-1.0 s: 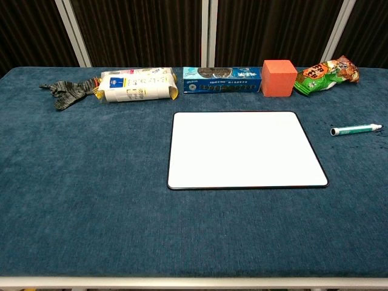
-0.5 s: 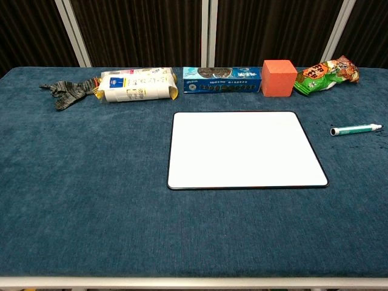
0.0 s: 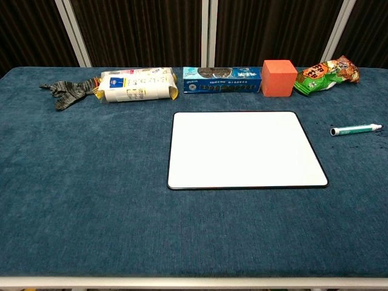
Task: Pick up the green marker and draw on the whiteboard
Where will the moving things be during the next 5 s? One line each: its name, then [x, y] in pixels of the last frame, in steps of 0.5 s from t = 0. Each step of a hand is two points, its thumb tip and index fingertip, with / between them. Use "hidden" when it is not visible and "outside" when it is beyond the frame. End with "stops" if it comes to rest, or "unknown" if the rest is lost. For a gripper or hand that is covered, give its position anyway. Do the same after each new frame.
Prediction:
green marker: [356, 129] [356, 129] [356, 129] [355, 129] [347, 119] [296, 80] [229, 83] [205, 93] [194, 103] [200, 108] [210, 110]
black and white robot hand: outside [370, 126]/[361, 116] [357, 131]/[347, 122] [350, 133]/[343, 126] [341, 124]/[335, 115] [293, 78]/[290, 61] [227, 77]/[228, 64] [203, 87]/[205, 75] [193, 97]/[195, 86] [198, 102]/[201, 92] [207, 104]/[210, 93]

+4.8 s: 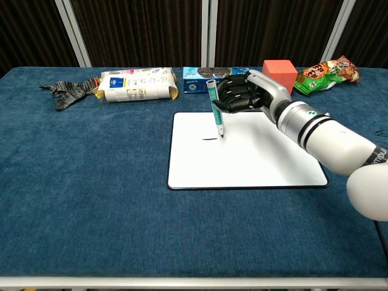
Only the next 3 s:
green marker: [216, 108] [200, 113] [216, 115] [248, 89] [311, 101] [360, 114] [355, 128]
black and white robot hand: [214, 102]/[217, 92] [198, 107]/[201, 96] [213, 110]/[215, 99] [246, 85]/[247, 73] [309, 103]/[305, 93] [361, 114]/[350, 101] [372, 103]/[342, 71]

